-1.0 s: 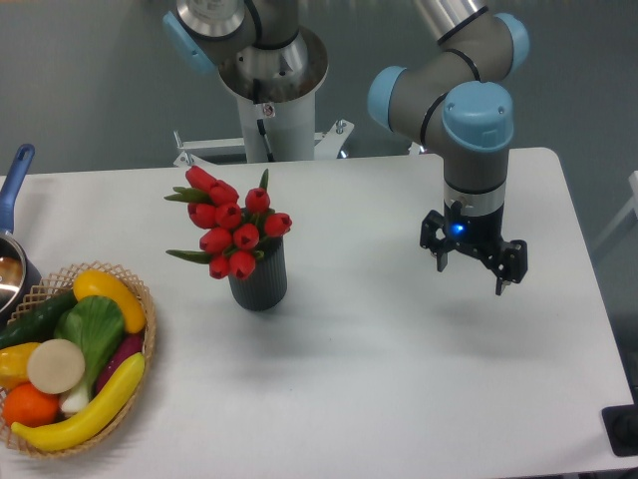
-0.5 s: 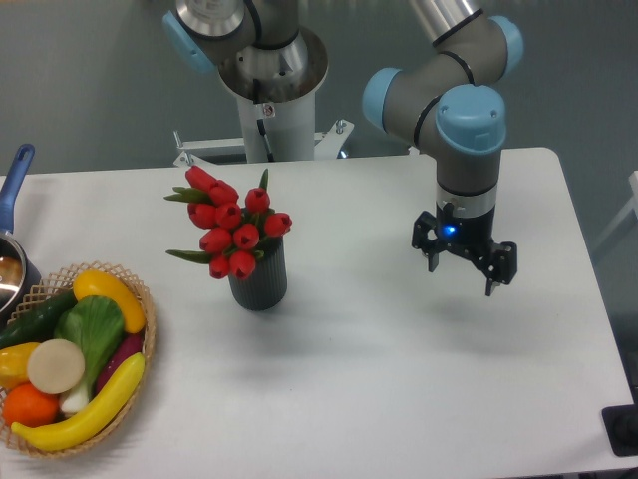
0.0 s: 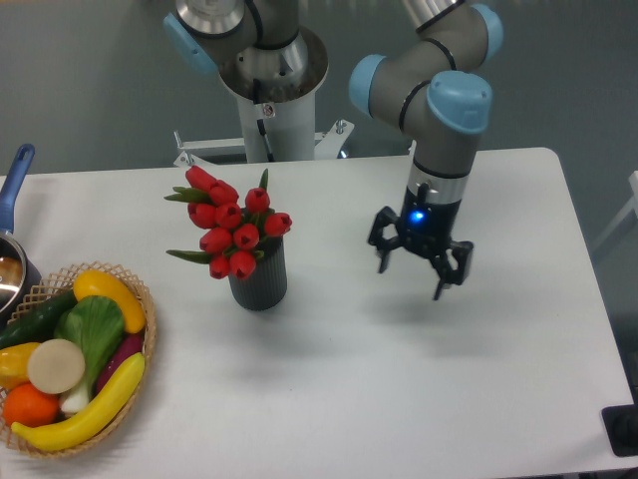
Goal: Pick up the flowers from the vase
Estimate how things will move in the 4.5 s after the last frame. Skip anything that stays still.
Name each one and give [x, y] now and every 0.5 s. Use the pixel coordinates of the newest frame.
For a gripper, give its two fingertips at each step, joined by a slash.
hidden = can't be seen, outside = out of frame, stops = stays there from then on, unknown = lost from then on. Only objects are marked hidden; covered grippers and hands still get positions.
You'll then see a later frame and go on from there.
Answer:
red tulip bouquet: [232, 226] [232, 226] [232, 226] [230, 225] [228, 225] [225, 227] [218, 191] [227, 139] [324, 130] [443, 247]
gripper: [435, 292]/[384, 268] [368, 283]/[316, 251] [335, 239]/[284, 208] [284, 244]/[239, 208] [247, 255]/[212, 220] [233, 240]/[233, 240] [217, 200]/[217, 200] [216, 161]/[216, 161] [320, 137]/[320, 137] [447, 251]/[447, 251]

